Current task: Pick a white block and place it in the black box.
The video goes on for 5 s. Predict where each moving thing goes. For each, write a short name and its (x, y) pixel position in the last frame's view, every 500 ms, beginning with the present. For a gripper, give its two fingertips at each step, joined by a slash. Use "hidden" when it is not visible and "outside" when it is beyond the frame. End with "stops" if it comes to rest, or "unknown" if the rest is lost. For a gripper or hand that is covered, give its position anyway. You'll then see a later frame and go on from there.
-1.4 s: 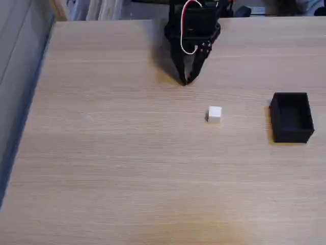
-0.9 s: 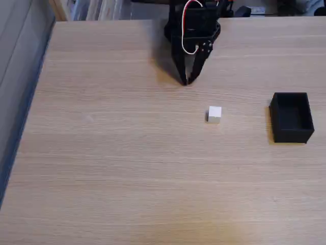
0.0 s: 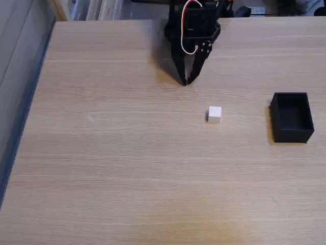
white block: (214, 114) (214, 114) (214, 114) (214, 114) (214, 114) (214, 114) (214, 114) (212, 114) (240, 101) (276, 84) (295, 92)
gripper: (188, 83)/(188, 83) (188, 83)/(188, 83) (195, 79)/(212, 78) (204, 90)/(225, 88) (208, 102)/(230, 101) (209, 111)/(231, 110) (207, 118)/(227, 119) (207, 119)/(215, 119) (225, 109)/(234, 108) (270, 91)/(279, 88) (288, 100)/(297, 96)

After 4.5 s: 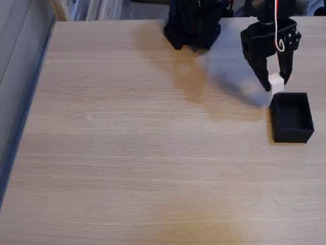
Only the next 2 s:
white block: (276, 84) (295, 92) (294, 105) (288, 111) (289, 111)
gripper: (270, 91)/(279, 88) (288, 100)/(297, 96) (293, 103)/(311, 96) (286, 98)/(286, 98) (217, 99)/(217, 99)

